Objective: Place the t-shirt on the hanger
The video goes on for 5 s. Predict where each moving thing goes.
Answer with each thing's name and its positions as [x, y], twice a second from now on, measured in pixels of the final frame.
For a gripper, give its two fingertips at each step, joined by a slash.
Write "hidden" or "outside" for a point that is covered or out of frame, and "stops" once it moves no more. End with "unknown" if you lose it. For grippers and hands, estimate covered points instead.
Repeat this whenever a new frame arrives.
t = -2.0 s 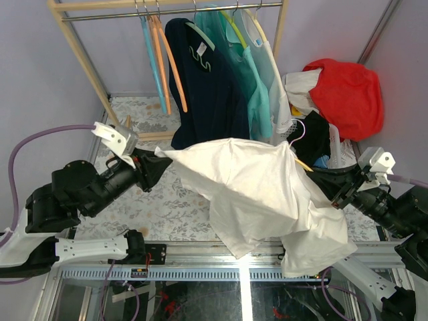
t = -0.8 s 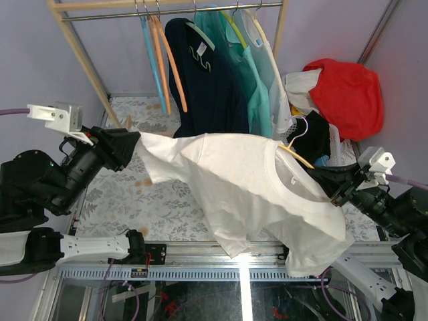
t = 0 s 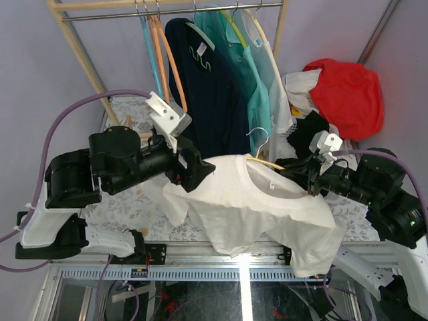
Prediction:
white t-shirt: [254, 209] [249, 211] [243, 213] [239, 212] [230, 201] [218, 188] [221, 186] [221, 185] [221, 179] [217, 165] [218, 163]
yellow hanger: [253, 169] [252, 172] [251, 175] [248, 172] [236, 156] [221, 139] [228, 138] [229, 136] [233, 130] [235, 116] [233, 117]
robot's left gripper: [195, 141]/[216, 162] [205, 151]/[222, 176] [220, 162]/[230, 183] [226, 168]/[227, 169] [208, 148]/[209, 149] [197, 140]/[198, 141] [206, 138]/[207, 139] [206, 138]/[207, 139] [212, 133]/[213, 135] [209, 118]/[210, 119] [221, 98]/[222, 100]
robot's right gripper: [280, 167]/[281, 167] [277, 174]/[277, 173] [279, 176]/[279, 175] [278, 171]/[278, 168] [270, 146]/[278, 137] [273, 145]/[285, 141] [269, 139]/[280, 141] [275, 137]/[275, 137] [261, 128]/[261, 128] [247, 117]/[247, 117] [256, 120]/[263, 110]

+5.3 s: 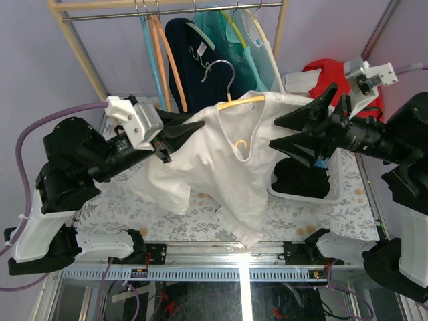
white t-shirt: [218, 160] [222, 179] [220, 192] [216, 197] [214, 201] [215, 201] [215, 202] [220, 202] [225, 200] [247, 192] [241, 181]
yellow hanger: [233, 118] [228, 145] [223, 160] [218, 165] [215, 169] [217, 169] [219, 170] [226, 169] [230, 165] [235, 156] [235, 144]
robot's left gripper: [203, 114]/[204, 115] [200, 140]/[200, 141] [198, 153]/[198, 155] [194, 160]/[195, 162] [188, 163]/[189, 165] [189, 163]/[189, 165] [191, 165]/[192, 167] [202, 163]/[202, 165] [203, 156]/[205, 162] [189, 140]/[198, 159] [196, 124]/[209, 149]
robot's right gripper: [270, 140]/[275, 119] [292, 139]/[298, 107] [252, 141]/[259, 122] [268, 146]/[277, 122] [262, 164]/[267, 144] [271, 177]/[276, 153] [265, 175]/[268, 163] [258, 171]/[258, 164] [261, 168]/[262, 164] [266, 163]/[267, 159] [268, 153]/[269, 149]

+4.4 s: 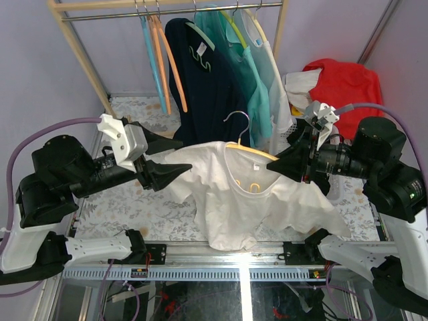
white t-shirt: [247, 193] [241, 187] [241, 136] [213, 119] [183, 137] [157, 135] [155, 130] [153, 126] [151, 121] [149, 117] [146, 113]
yellow hanger: [235, 156] [233, 151] [254, 91] [240, 79] [193, 67] [142, 68] [142, 59] [144, 51] [146, 42] [141, 41] [137, 41]
robot's left gripper: [188, 142]/[195, 160] [201, 127]/[213, 152] [49, 106]/[67, 133] [79, 103]/[98, 127] [68, 87]/[86, 106] [73, 88]/[91, 99] [78, 96]/[97, 105] [86, 108]/[104, 119] [80, 119]/[97, 130] [86, 122]/[103, 133] [88, 125]/[105, 135]
robot's right gripper: [266, 163]/[267, 159] [267, 157]/[268, 153] [293, 107]/[296, 103] [288, 96]/[288, 91] [228, 79]/[229, 77] [171, 79]/[173, 77] [151, 92]/[155, 90] [140, 75]/[145, 73] [151, 61]/[155, 60] [139, 63]/[143, 62] [138, 63]/[142, 62]

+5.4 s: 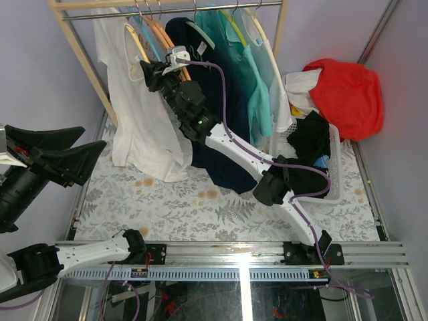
white t-shirt: [144, 110] [147, 113] [150, 116] [151, 118] [153, 117] [154, 116] [155, 114] [155, 113] [154, 113] [154, 114] [157, 120]
yellow hanger: [133, 41] [134, 44] [135, 48] [135, 50] [135, 51] [135, 51] [135, 51] [135, 50] [134, 49] [134, 49] [131, 52]
robot's left gripper: [88, 125]/[106, 136] [91, 125]/[109, 136] [99, 124]/[117, 135] [96, 122]/[115, 131] [130, 112]/[157, 116] [97, 114]/[122, 114] [81, 118]/[105, 117] [78, 119]/[102, 118] [78, 119]/[102, 118] [73, 119]/[97, 118] [67, 121]/[90, 121]
robot's right gripper: [142, 60]/[145, 59] [140, 64]/[144, 63] [137, 67]/[145, 64] [142, 45]/[161, 37] [202, 57]/[214, 50] [160, 109]/[168, 104] [162, 92]/[171, 87] [159, 86]/[170, 80] [158, 91]/[167, 86] [157, 86]/[161, 84] [153, 85]/[156, 83]

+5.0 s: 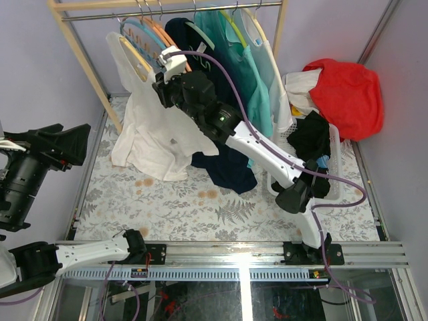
white t-shirt: [157, 120] [161, 123] [161, 123] [150, 117] [152, 116] [152, 116] [153, 117] [153, 119] [151, 110] [154, 109] [157, 109]
yellow hanger: [131, 52] [135, 52] [135, 52] [127, 52] [128, 52] [126, 53] [124, 53] [122, 57] [119, 45] [126, 40] [133, 38]
robot's left gripper: [67, 121]/[89, 121] [61, 122]/[83, 122] [62, 121]/[84, 121] [62, 121]/[84, 121] [59, 121]/[82, 121] [53, 120]/[74, 119] [52, 120]/[74, 119] [56, 120]/[78, 120] [59, 120]/[82, 120] stops
robot's right gripper: [152, 85]/[156, 83] [152, 77]/[155, 75] [150, 79]/[154, 77] [144, 85]/[154, 78] [143, 80]/[153, 74] [145, 77]/[148, 76] [145, 78]/[148, 76] [147, 83]/[150, 80] [146, 71]/[149, 69] [147, 67]/[150, 65] [151, 62]/[154, 61]

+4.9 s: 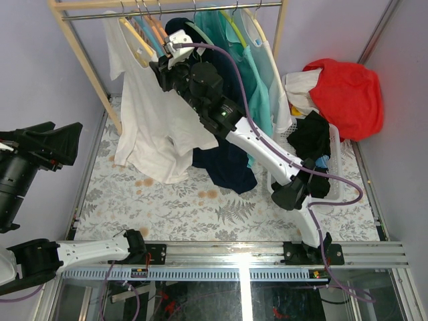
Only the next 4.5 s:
white t-shirt: [156, 109] [157, 110] [157, 112] [156, 112] [156, 112] [156, 112] [157, 110] [160, 105] [158, 99] [159, 99]
robot's left gripper: [59, 119]/[82, 119] [59, 118]/[82, 118] [60, 118]/[83, 119] [101, 121]/[128, 122] [144, 138]/[167, 135] [135, 145]/[150, 136] [139, 127]/[151, 118] [155, 93]/[165, 87] [161, 68]/[172, 65] [160, 93]/[173, 88]
robot's right gripper: [151, 62]/[154, 60] [151, 66]/[154, 64] [145, 68]/[156, 62] [175, 70]/[193, 59] [244, 97]/[263, 87] [241, 127]/[260, 117] [239, 138]/[258, 128] [244, 148]/[263, 138] [248, 149]/[267, 140] [246, 152]/[264, 143]

